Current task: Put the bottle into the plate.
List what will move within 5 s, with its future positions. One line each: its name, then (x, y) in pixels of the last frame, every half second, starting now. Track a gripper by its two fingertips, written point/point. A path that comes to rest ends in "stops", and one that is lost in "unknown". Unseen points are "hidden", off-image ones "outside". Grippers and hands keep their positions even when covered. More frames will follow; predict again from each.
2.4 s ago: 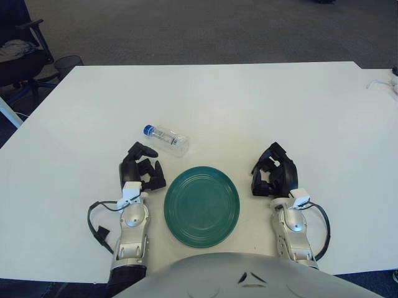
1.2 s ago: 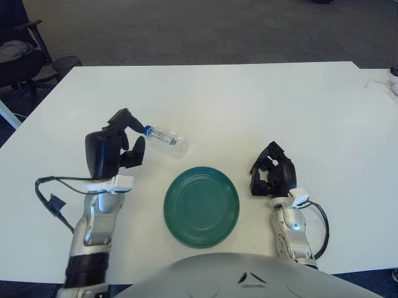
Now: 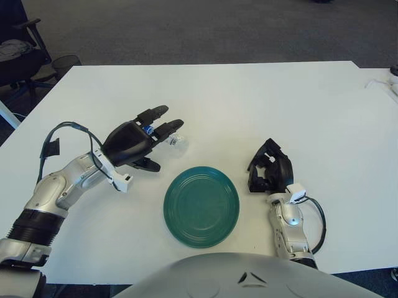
clear plastic bottle with blue cap: (167, 140) (167, 140) (167, 140) (167, 140) (167, 140) (167, 140) (169, 140) (170, 139) (170, 140) (172, 139) (182, 138)
left gripper: (160, 168)/(183, 122) (159, 165)/(185, 117) (156, 162)/(182, 114) (152, 157)/(176, 112) (149, 156)/(174, 115) (150, 158)/(175, 118) (155, 158)/(180, 121) (159, 158)/(182, 123) (162, 159)/(186, 122) (166, 160)/(190, 123) (182, 155)/(197, 127)

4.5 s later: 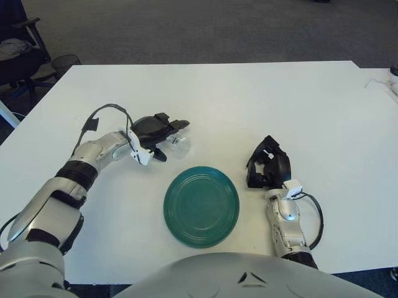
clear plastic bottle with blue cap: (172, 139) (182, 138) (183, 132) (179, 133) (175, 134) (175, 125) (182, 118) (194, 132) (202, 157) (206, 172) (206, 176)
left gripper: (166, 160)/(190, 123) (182, 155)/(197, 127) (183, 143)/(193, 124) (178, 144)/(190, 124) (174, 144)/(187, 125) (171, 135)/(186, 118) (174, 128)/(195, 108) (180, 138)/(212, 121) (187, 160)/(222, 151) (192, 174)/(225, 170) (192, 178)/(225, 177)

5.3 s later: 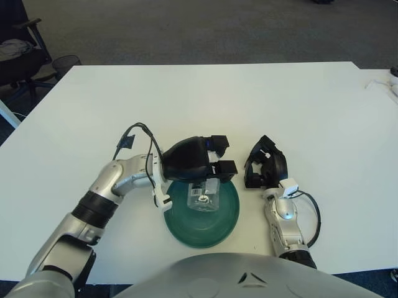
clear plastic bottle with blue cap: (205, 181) (201, 183) (200, 185) (204, 187) (205, 188) (205, 189) (204, 189) (205, 191) (208, 196) (209, 200) (202, 200)
left gripper: (192, 182)/(224, 181) (189, 181)/(222, 183) (188, 182)/(222, 184) (191, 186)/(226, 184) (189, 190)/(237, 169) (188, 191)/(244, 157) (187, 188)/(244, 153) (187, 189)/(243, 155) (189, 190)/(242, 158) (191, 188)/(241, 158) (191, 176)/(238, 142)

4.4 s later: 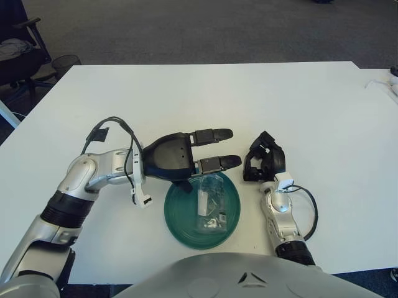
clear plastic bottle with blue cap: (210, 200) (203, 200) (196, 200) (190, 201) stops
left gripper: (191, 191)/(241, 161) (191, 178)/(239, 145) (190, 166)/(236, 129) (186, 153)/(227, 116) (164, 141)/(189, 116) (143, 129)/(151, 116) (142, 133)/(141, 128) (159, 148)/(159, 142) (166, 153)/(168, 147) (169, 156)/(171, 150) (169, 155)/(172, 149)

